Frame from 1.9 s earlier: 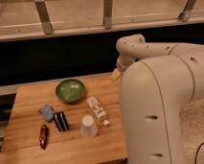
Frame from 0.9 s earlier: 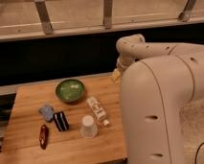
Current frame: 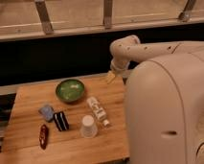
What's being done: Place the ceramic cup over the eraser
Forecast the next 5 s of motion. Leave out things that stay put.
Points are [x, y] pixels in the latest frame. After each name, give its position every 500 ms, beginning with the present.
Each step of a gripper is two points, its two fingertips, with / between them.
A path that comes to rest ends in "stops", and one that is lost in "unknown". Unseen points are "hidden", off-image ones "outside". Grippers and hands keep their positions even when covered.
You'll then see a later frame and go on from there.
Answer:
robot's right gripper: [108, 83]/[122, 71] [95, 92]/[107, 76] [90, 99]/[101, 81] [88, 103]/[98, 84] [86, 109]/[95, 91] [89, 113]/[97, 94] [93, 116]/[101, 97] [88, 124]/[96, 103] [80, 130]/[87, 108] [81, 130]/[87, 108] [84, 132]/[92, 112]

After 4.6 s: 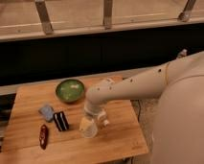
white translucent cup: [89, 127] [89, 127] [89, 127] [88, 127] [88, 127] [88, 126] [88, 122] [87, 112] [81, 97] [76, 94] [71, 92]
robot's right gripper: [81, 130]/[88, 109] [84, 132]/[92, 112] [82, 134]/[88, 115] [82, 129]/[84, 121] [83, 125]/[83, 124] [82, 123]/[82, 122] [82, 120]/[82, 119] [83, 110]/[83, 109] [77, 94]/[77, 93] [67, 89]/[67, 87] [65, 90]/[65, 88]

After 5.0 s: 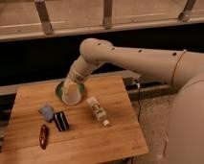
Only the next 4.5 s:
white translucent cup: [71, 92] [69, 95] [65, 97] [61, 101] [59, 103] [58, 106] [58, 110] [58, 110] [59, 116] [60, 121]
robot's right gripper: [65, 90]/[65, 88] [61, 94]/[61, 92] [58, 95]/[58, 94] [54, 99]/[54, 98] [51, 102]/[51, 100] [50, 104]/[50, 103] [50, 108]/[50, 106] [50, 112]/[49, 104] [52, 118]/[48, 97] [52, 119]/[48, 96]

